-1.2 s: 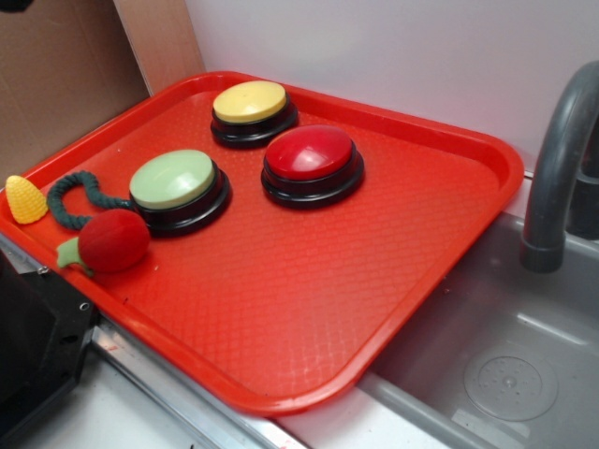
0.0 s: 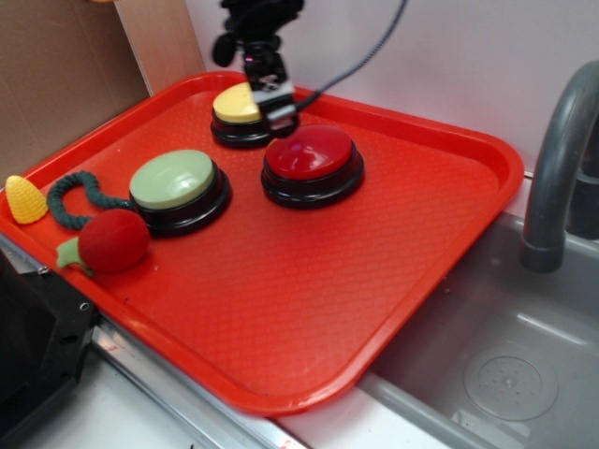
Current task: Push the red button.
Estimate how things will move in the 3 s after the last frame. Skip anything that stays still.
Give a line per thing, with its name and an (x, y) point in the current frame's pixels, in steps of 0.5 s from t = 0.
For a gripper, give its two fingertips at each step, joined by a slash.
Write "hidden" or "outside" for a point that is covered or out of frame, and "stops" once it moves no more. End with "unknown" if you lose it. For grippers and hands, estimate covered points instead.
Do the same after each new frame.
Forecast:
robot's right gripper: (269, 84)/(285, 122) (299, 105)/(319, 142) (261, 93)/(288, 129) (253, 84)/(281, 118) (249, 79)/(279, 111) (243, 67)/(273, 98) (235, 43)/(267, 72)

